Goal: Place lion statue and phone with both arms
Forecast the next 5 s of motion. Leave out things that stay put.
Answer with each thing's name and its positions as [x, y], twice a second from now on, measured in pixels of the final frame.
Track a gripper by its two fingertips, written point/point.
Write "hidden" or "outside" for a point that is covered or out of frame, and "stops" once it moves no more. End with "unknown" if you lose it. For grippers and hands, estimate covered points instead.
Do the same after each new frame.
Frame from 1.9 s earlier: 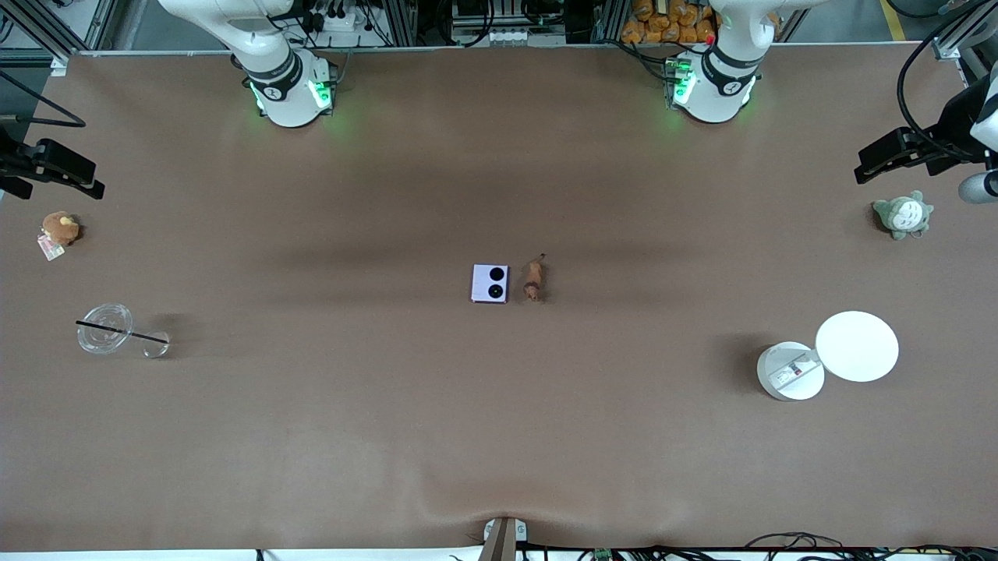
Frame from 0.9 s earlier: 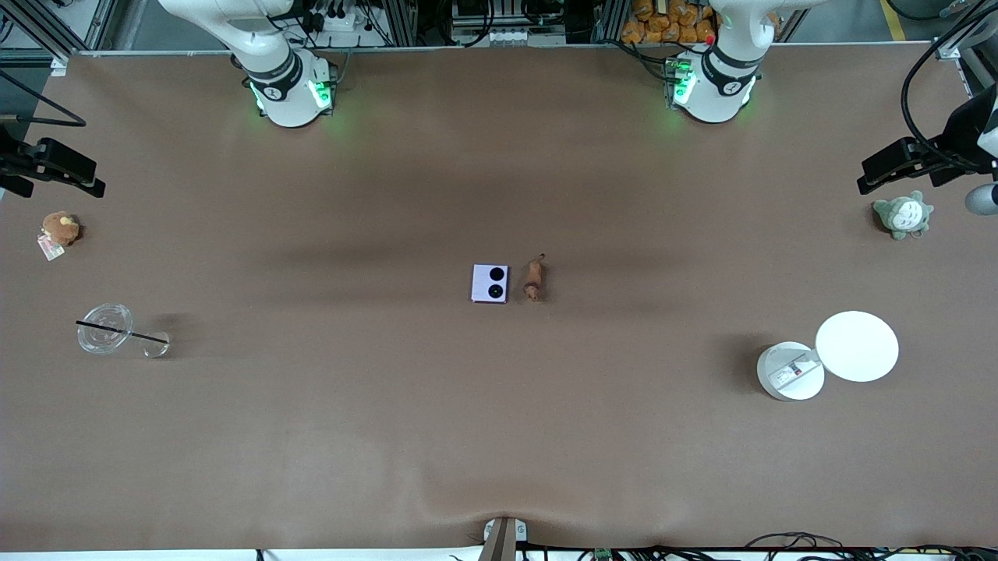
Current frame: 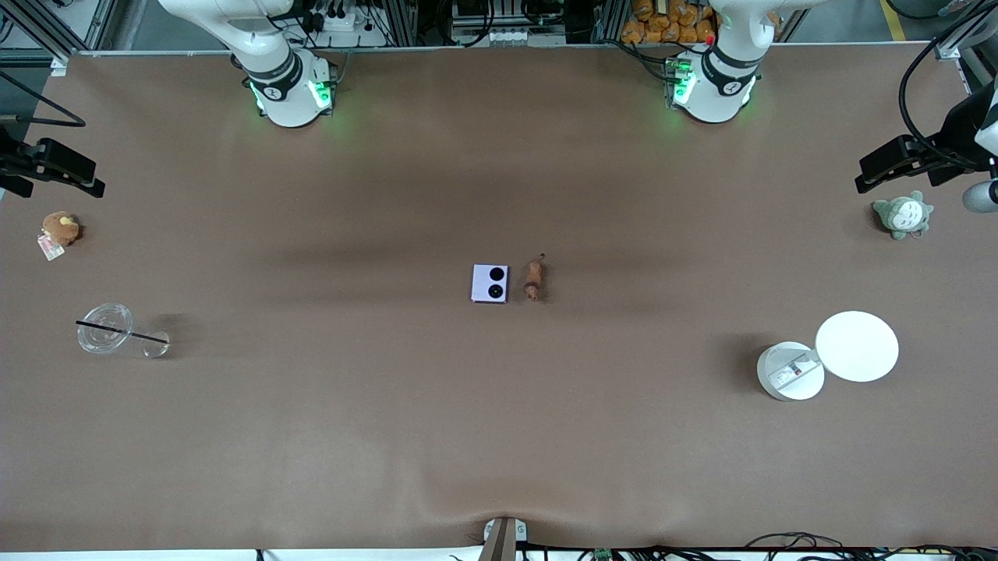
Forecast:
robot's left gripper: [862, 189]/[929, 181] [821, 191]/[885, 181] [780, 212]/[842, 204] [694, 240]/[752, 232] [580, 272]/[631, 263] [536, 295]/[581, 292] [521, 292]/[560, 289] [516, 291]/[544, 289] [524, 290]/[540, 289] [553, 296]/[569, 294] [610, 325]/[627, 322]
robot's right gripper: [34, 191]/[100, 191] [33, 191]/[99, 191] [33, 191]/[99, 191] [32, 191]/[99, 191] [31, 191]/[97, 191] [29, 191]/[95, 191] [29, 191]/[95, 191] [31, 192]/[97, 191] [33, 192]/[99, 192] [61, 214]/[124, 212] [161, 229]/[218, 223]

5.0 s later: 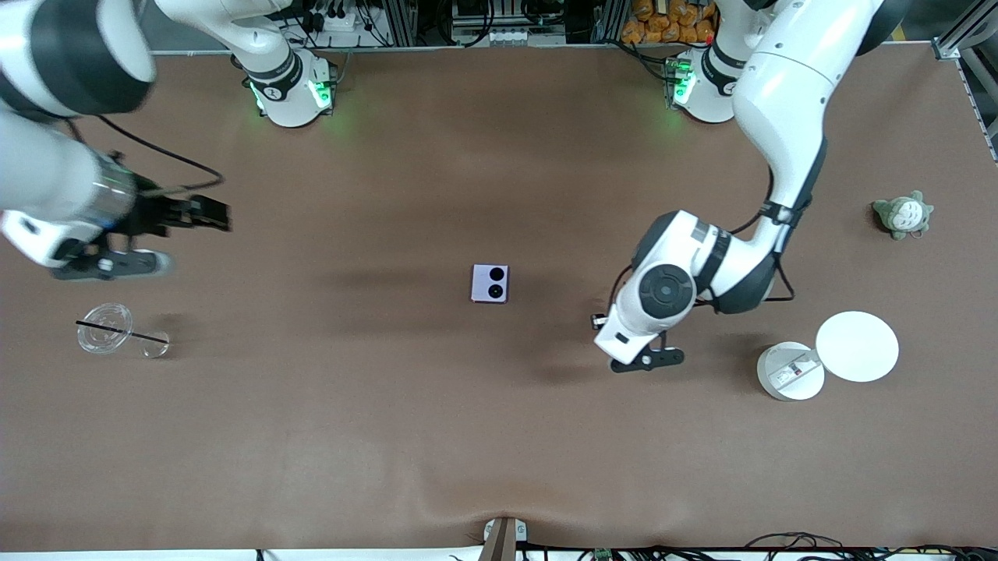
brown lion statue: hidden [679, 336] [727, 343] [738, 347] hidden hidden hidden [742, 358] stops
lavender folded phone: [490, 284] [490, 284] [490, 284] [490, 284] [490, 284] [490, 284] [490, 284] [489, 284] [477, 288] [404, 313] [326, 330]
robot's left gripper: [611, 325]/[628, 323] [669, 344]/[686, 343] [712, 350]/[730, 350] [723, 356]/[741, 357] [726, 365]/[744, 367] [733, 369]/[752, 371] [726, 372]/[772, 377] [735, 358]/[786, 363] [758, 331]/[817, 334] [823, 245]/[892, 242] [807, 191]/[879, 190]
robot's right gripper: [166, 230]/[224, 224] [274, 253]/[327, 247] [349, 270]/[396, 265] [421, 283]/[463, 282] [454, 283]/[494, 280] [470, 277]/[509, 273] [469, 278]/[508, 276] [473, 279]/[507, 277] [463, 277]/[497, 278] [393, 306]/[430, 313] [308, 316]/[345, 328]

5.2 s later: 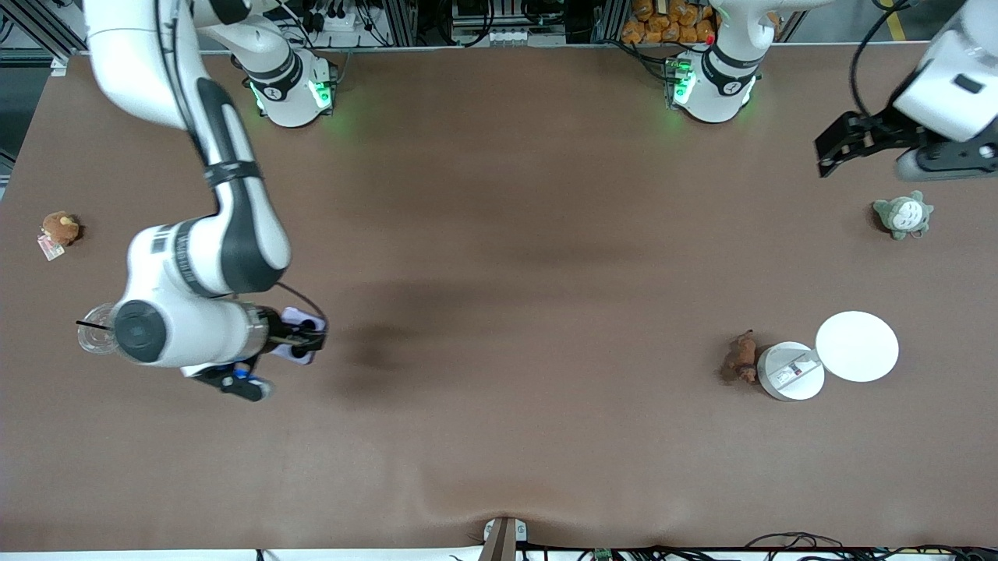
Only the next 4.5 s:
lavender folded phone: [299, 335] [217, 353] [198, 359] [210, 353] [215, 350] stops
robot's right gripper: [284, 322]/[321, 335] [194, 341]/[228, 351] [187, 353]/[220, 358] [194, 345]/[226, 349] [199, 341]/[231, 345] [198, 343]/[235, 347] [178, 351]/[218, 353] [132, 355]/[180, 353] [91, 281]/[151, 284] [51, 204]/[114, 206]

